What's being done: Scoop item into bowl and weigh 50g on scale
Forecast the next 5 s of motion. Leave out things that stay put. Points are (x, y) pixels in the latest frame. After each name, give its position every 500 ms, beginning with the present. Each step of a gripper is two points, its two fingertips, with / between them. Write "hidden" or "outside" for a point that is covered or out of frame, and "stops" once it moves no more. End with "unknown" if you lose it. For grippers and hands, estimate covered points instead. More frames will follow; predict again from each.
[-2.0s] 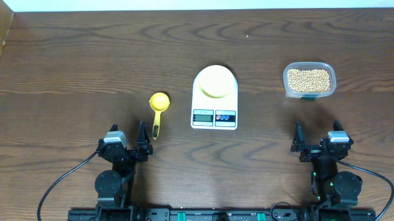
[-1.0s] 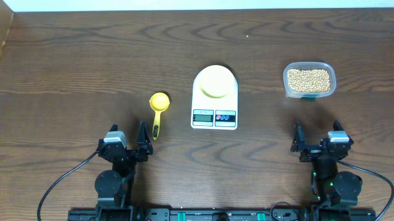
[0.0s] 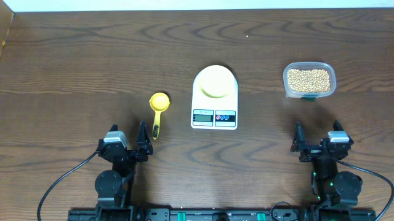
robot's left gripper: (117, 125)/(143, 124) (117, 125)/(143, 124) (117, 125)/(143, 124) (117, 125)/(143, 124) (117, 125)/(143, 124) (117, 125)/(143, 124) (117, 125)/(143, 124) (117, 126)/(143, 124) (114, 128)/(141, 126) (117, 110)/(144, 108) (110, 93)/(139, 90)

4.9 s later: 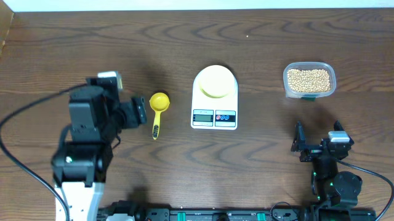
robot's left gripper: (113, 98)/(142, 95) (107, 81)/(136, 78) (124, 87)/(148, 85) (130, 93)/(154, 90) (132, 95)/(155, 94) (135, 98)/(157, 97) (138, 105)/(159, 103) (139, 104)/(159, 102) (139, 99)/(159, 103) (139, 95)/(158, 101) (142, 94)/(161, 101)

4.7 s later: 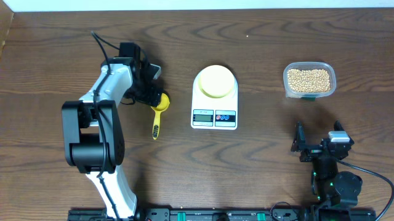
yellow measuring scoop: (159, 112) (159, 112) (159, 112) (159, 112) (160, 111) (161, 109) (161, 108) (161, 105) (156, 92) (151, 79) (150, 65)
robot's left gripper: (140, 95)/(159, 102) (142, 96)/(161, 103) (142, 96)/(161, 103) (142, 96)/(161, 103) (144, 97)/(158, 102) (149, 99)/(153, 100) (151, 99)/(151, 100) (150, 100)/(151, 100) (144, 85)/(145, 85) (133, 66)/(134, 66) (131, 63)/(132, 63)

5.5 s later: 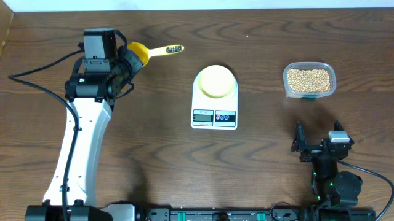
yellow measuring scoop: (150, 52) (167, 49) (184, 46) (192, 42) (192, 38) (192, 34) stops
robot's left gripper: (131, 60)/(132, 60) (147, 46)/(148, 46) (172, 40)/(173, 40) (172, 29)/(173, 29) stops
robot's right gripper: (298, 123)/(333, 123) (298, 123)/(333, 123) (298, 123)/(333, 123) (298, 123)/(333, 123) (298, 123)/(333, 123) (321, 114)/(360, 121) (337, 106)/(378, 117) (336, 48)/(382, 50) (314, 15)/(349, 2) (295, 14)/outside (266, 21)/(281, 7)

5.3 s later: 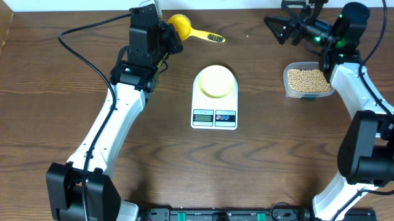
yellow measuring scoop: (191, 30) (191, 23) (190, 17) (192, 14) (201, 17) (211, 20) (210, 18) stops
robot's left gripper: (171, 27)/(172, 27) (171, 18)/(172, 18) (171, 18)/(172, 17) (173, 15)/(174, 14) (183, 17)/(184, 16) (191, 19)/(192, 18) (191, 19)/(192, 18) (190, 19)/(191, 18) (190, 19)/(191, 18) (190, 19)/(191, 18) (182, 25)/(199, 11)
robot's right gripper: (265, 19)/(280, 5) (236, 21)/(251, 8) (233, 15)/(248, 1) (227, 15)/(235, 5) (221, 19)/(224, 15) (221, 20)/(222, 19) (221, 21)/(221, 19) (221, 19)/(222, 18) (222, 17)/(223, 16) stops

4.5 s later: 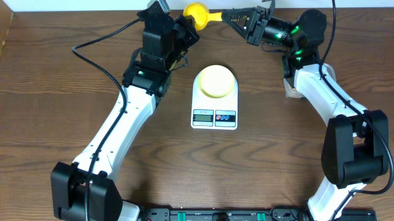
yellow measuring scoop: (209, 16) (209, 16) (218, 14) (252, 7) (285, 19) (328, 15) (345, 8) (343, 5) (340, 2) (337, 4) (336, 9)
robot's left gripper: (190, 19)/(191, 18) (182, 25)/(199, 11) (182, 25)/(200, 11) (182, 27)/(199, 13) (177, 34)/(195, 20) (170, 36)/(189, 21) (169, 42)/(189, 27) (167, 55)/(187, 41) stops
robot's right gripper: (223, 16)/(223, 16) (223, 16)/(223, 16) (231, 14)/(231, 14) (263, 5)/(263, 5) (296, 14)/(296, 14) (345, 9)/(345, 9) (350, 4)/(350, 4) outside outside (344, 1)/(344, 1) (341, 7)/(341, 7)

